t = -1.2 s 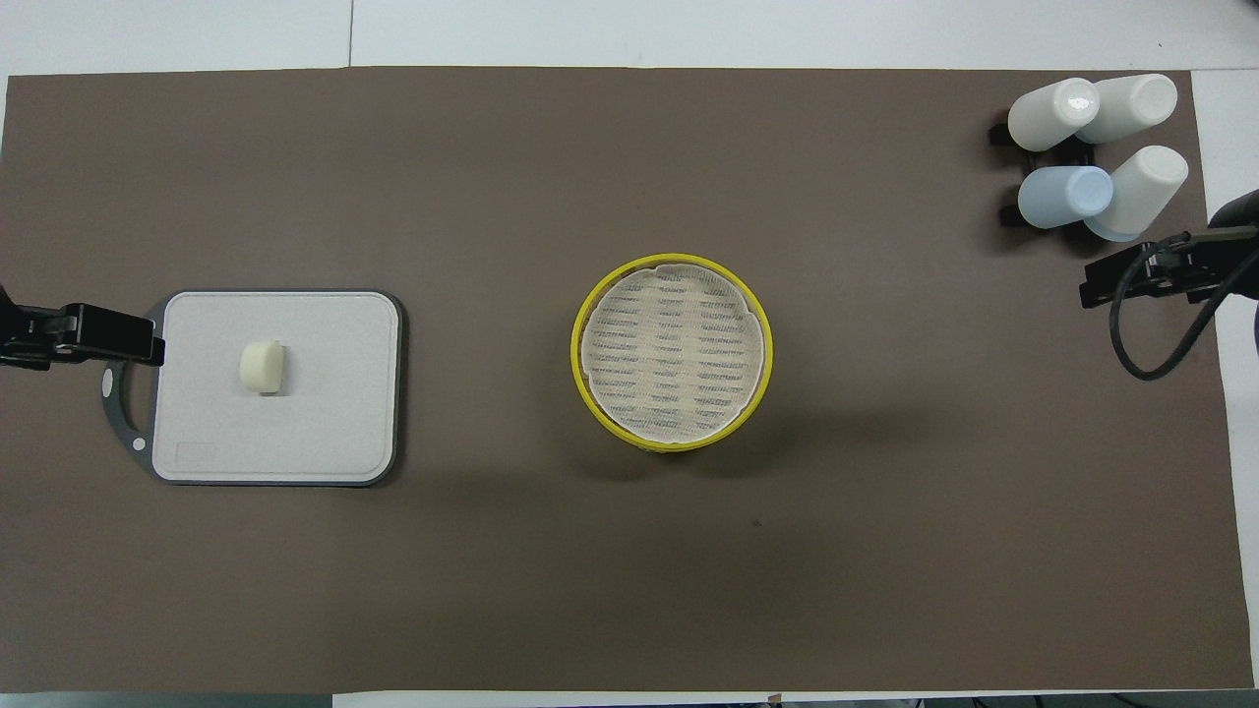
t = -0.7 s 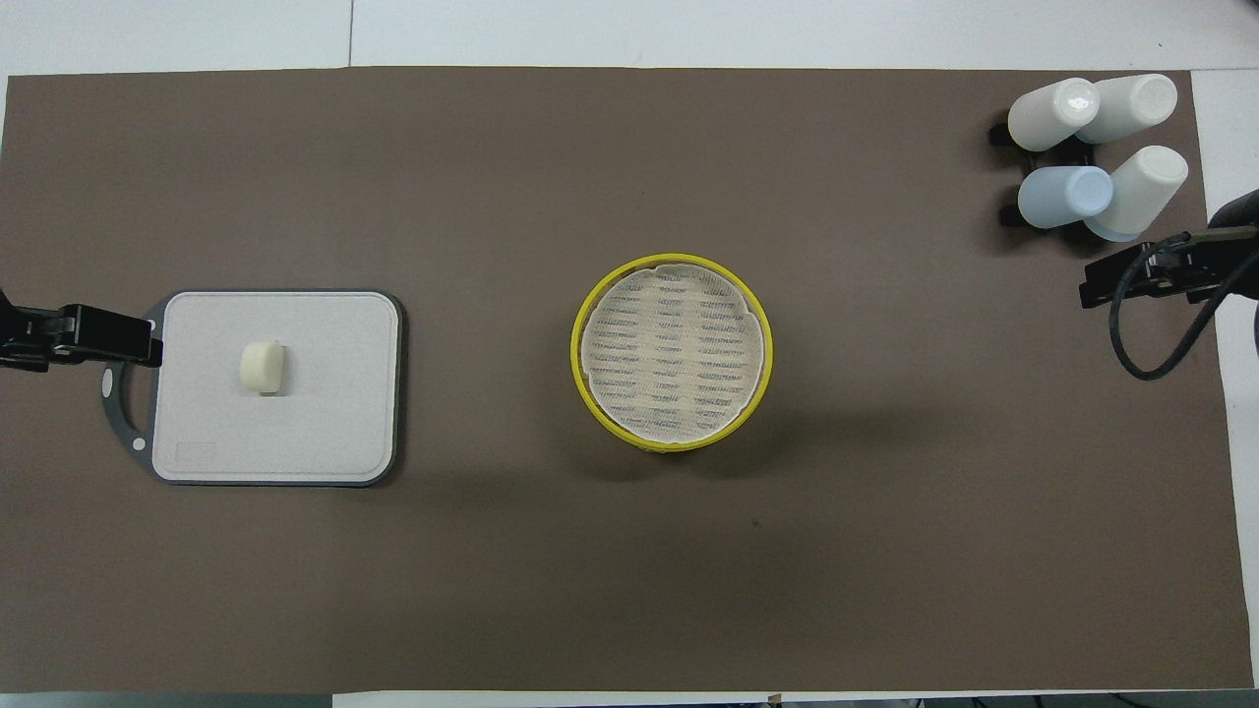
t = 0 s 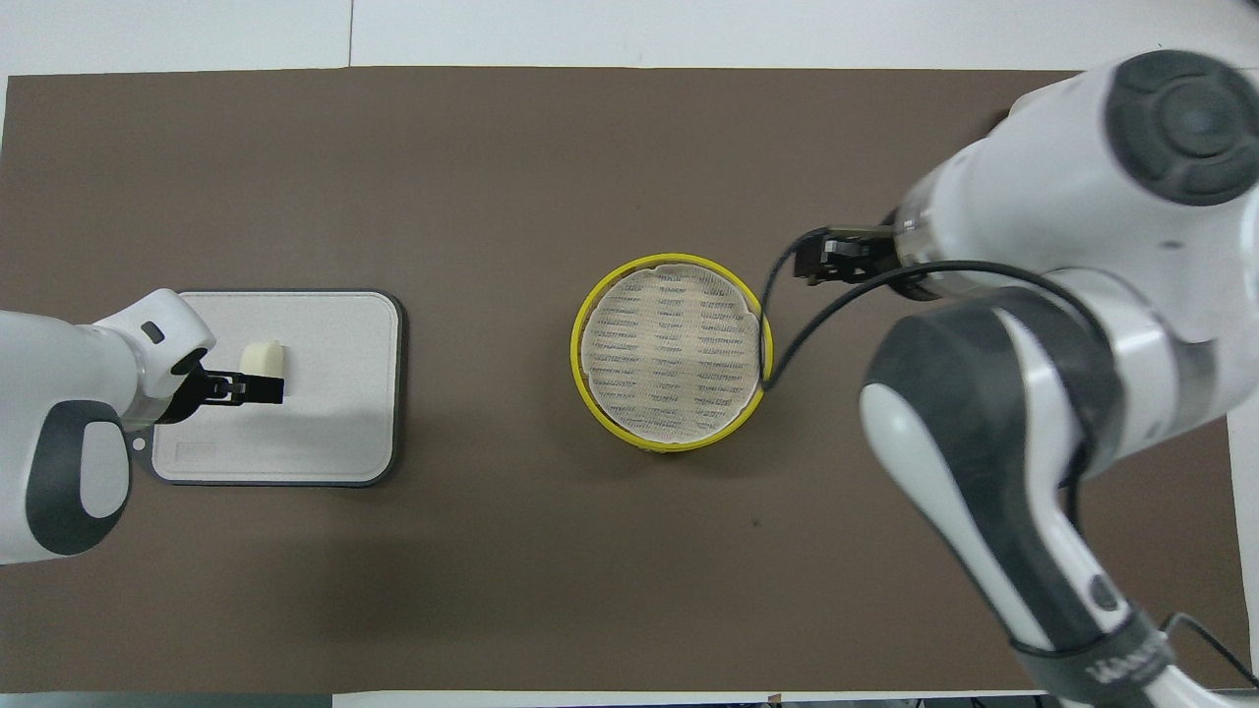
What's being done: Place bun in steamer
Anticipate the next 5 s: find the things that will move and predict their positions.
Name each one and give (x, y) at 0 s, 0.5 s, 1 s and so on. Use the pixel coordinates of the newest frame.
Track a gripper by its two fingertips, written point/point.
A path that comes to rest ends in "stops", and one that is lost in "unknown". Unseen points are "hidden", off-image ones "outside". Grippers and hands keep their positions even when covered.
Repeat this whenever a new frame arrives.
small white bun: (262, 366) (262, 366) (262, 366) (271, 362) (228, 330) (239, 291) (454, 287) hidden hidden (665, 348) hidden
yellow-rimmed steamer lid: (673, 352) (673, 352) (673, 352) (673, 352) (687, 345) hidden (1010, 185) (1059, 175) (1057, 182) (957, 213) (777, 286)
robot's left gripper: (273, 388)/(198, 386) (299, 384)/(229, 382) (303, 379)/(236, 374) (289, 372)/(257, 369) (248, 347)/(213, 344) (275, 285)/(234, 294) (636, 317)/(599, 329) (681, 338)/(647, 349) (689, 342)/(639, 356) (628, 306)/(549, 337) (322, 294)/(222, 316)
robot's right gripper: (917, 282)/(824, 275) (669, 353)/(586, 342) (626, 361)/(548, 355) (597, 364)/(549, 360) (588, 339)/(581, 338) (770, 208)/(762, 208) (954, 169)/(946, 169) (975, 169)/(967, 169) (970, 177)/(962, 177) (914, 183)/(906, 182) (643, 278)/(635, 276)

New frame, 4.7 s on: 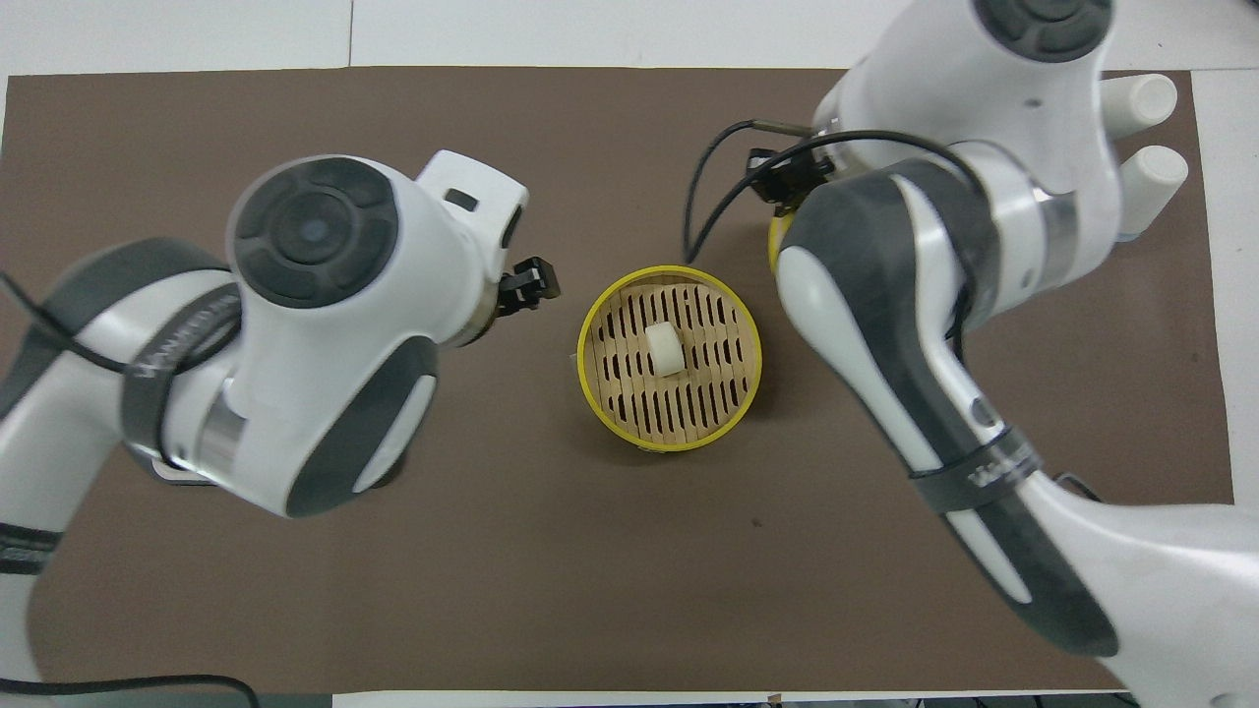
yellow-rimmed steamer lid: (879, 234) (705, 323) (676, 342) stops
robot's left gripper: (529, 296)/(441, 328) (247, 297)/(146, 317) (146, 311)/(42, 323) (130, 317)/(22, 328) (149, 318)/(42, 326) (150, 318)/(42, 326) (157, 319)/(50, 325) (173, 320)/(66, 322) stops
robot's right gripper: (794, 210)/(786, 208) (601, 302)/(593, 300) (575, 317)/(568, 315) (583, 327)/(576, 326) (586, 330)/(579, 329) (623, 325)/(573, 314) (889, 230)/(794, 237) (1097, 253)/(996, 260) (1136, 282)/(1037, 285) (1144, 291)/(1044, 292) (1142, 298)/(1043, 302)

